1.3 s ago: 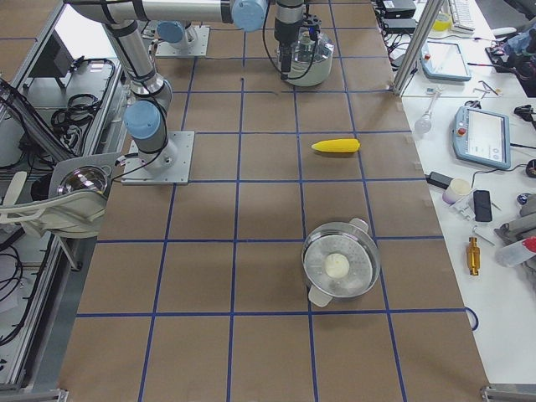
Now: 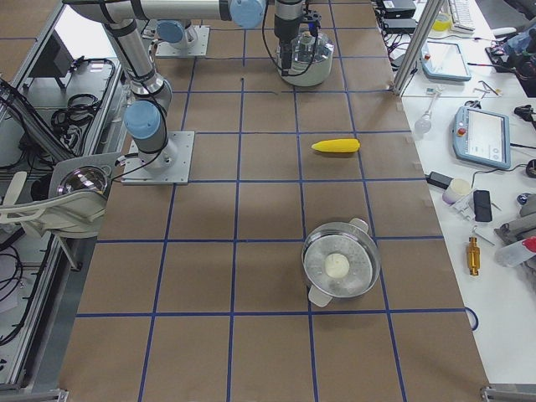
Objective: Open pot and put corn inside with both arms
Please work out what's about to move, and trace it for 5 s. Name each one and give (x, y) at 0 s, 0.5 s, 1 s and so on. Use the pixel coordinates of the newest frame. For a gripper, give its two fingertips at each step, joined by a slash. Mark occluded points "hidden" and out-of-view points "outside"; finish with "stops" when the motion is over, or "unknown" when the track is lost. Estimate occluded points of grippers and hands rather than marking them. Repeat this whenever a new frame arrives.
glass pot lid: (306, 45) (306, 45) (306, 45) (306, 45) (306, 45) (306, 45) (306, 45) (306, 45) (306, 43) (309, 31) (312, 19)
left gripper: outside outside outside outside outside outside (311, 27)/(311, 22) (311, 34)/(311, 30) (310, 37)/(310, 34) (313, 25)/(313, 22) (315, 12)/(315, 10)
right gripper: (285, 75)/(285, 68) (285, 76)/(285, 69) (285, 78)/(285, 71) (286, 80)/(286, 74) (287, 83)/(287, 76) (302, 97)/(302, 90) (327, 120)/(327, 113) (333, 136)/(333, 128) (338, 149)/(338, 141) stops

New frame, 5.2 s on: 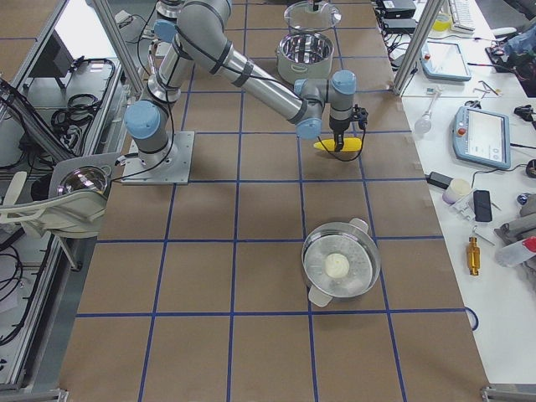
yellow corn cob: (338, 145) (331, 102) (324, 58) (318, 41) (311, 50) (307, 57) stops
glass pot lid: (312, 15) (305, 15) (298, 14) (294, 17) (292, 21) stops
left gripper: (316, 8)/(316, 6) (308, 8)/(308, 6) (300, 8)/(300, 5) (296, 10)/(296, 7) (295, 15)/(295, 12) (295, 18)/(295, 15) (295, 18)/(295, 14) outside outside outside outside
right gripper: (338, 151)/(338, 144) (331, 107)/(330, 101) (324, 63)/(323, 58) (318, 43)/(317, 37) (313, 46)/(312, 40) (310, 48)/(309, 43) (315, 48)/(314, 42) (312, 56)/(312, 49) (302, 64)/(302, 58) (292, 67)/(292, 60) (283, 68)/(283, 61)

